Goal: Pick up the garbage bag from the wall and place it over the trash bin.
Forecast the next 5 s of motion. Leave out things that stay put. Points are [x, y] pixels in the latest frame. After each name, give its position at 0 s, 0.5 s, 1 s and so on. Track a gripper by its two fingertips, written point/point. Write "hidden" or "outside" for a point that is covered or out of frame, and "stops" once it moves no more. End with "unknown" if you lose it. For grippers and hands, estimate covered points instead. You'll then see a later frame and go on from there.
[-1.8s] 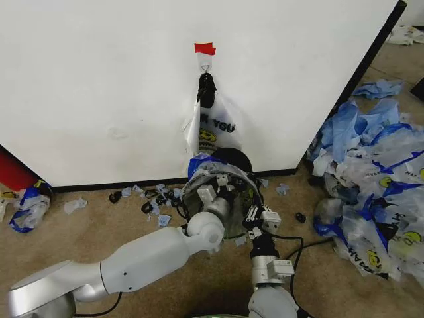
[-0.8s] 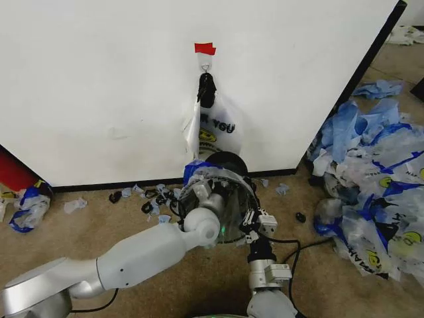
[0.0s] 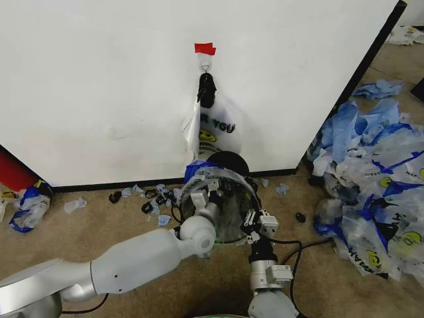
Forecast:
black round trash bin: [219, 197] [219, 197] [219, 197] [219, 197] [224, 197] [229, 196] [220, 198] [222, 201] [225, 201] [221, 201] [217, 203]
translucent garbage bag with blue handles: [217, 201] [217, 201] [217, 201] [217, 201] [223, 198] [228, 195] [219, 197] [221, 200] [224, 201] [220, 201] [216, 205]
robot's left gripper: [231, 179]/[231, 179] [223, 173]/[223, 173] [233, 188]/[233, 188] [233, 174]/[233, 174] [239, 182]/[239, 182] [234, 189]/[235, 189] [213, 185]/[213, 185] [215, 183]/[215, 183] [238, 188]/[238, 188] [219, 183]/[219, 183] [162, 164]/[162, 164]
robot's right gripper: [254, 192]/[253, 192] [253, 194]/[253, 194] [253, 193]/[253, 193] [253, 193]/[253, 193] [258, 193]/[258, 193] [263, 195]/[263, 195] [258, 193]/[258, 193] [260, 200]/[260, 200] [254, 203]/[254, 203] [257, 200]/[257, 200] [246, 202]/[246, 202]

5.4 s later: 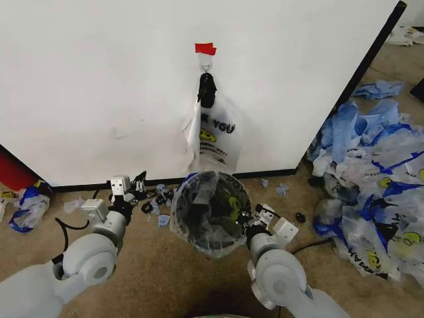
black round trash bin: [213, 211] [200, 227] [201, 224] [202, 222] [202, 220] [199, 219] [196, 217] stops
translucent garbage bag with blue handles: [211, 215] [197, 232] [199, 230] [201, 228] [201, 226] [198, 225] [195, 223] stops
robot's left gripper: [145, 171]/[145, 171] [138, 186]/[138, 186] [143, 185]/[143, 185] [145, 189]/[145, 189] [145, 188]/[145, 188] [146, 178]/[146, 178] [141, 153]/[148, 154] [118, 156]/[140, 157] [97, 153]/[124, 154] [80, 150]/[108, 148] [78, 154]/[106, 153]
robot's right gripper: [243, 208]/[243, 208] [227, 219]/[227, 219] [231, 222]/[231, 222] [234, 224]/[230, 222] [242, 218]/[226, 213] [255, 198]/[232, 192] [323, 131]/[292, 139] [367, 158]/[338, 168] [379, 174]/[352, 183] [386, 177]/[358, 184] [390, 178]/[362, 183]

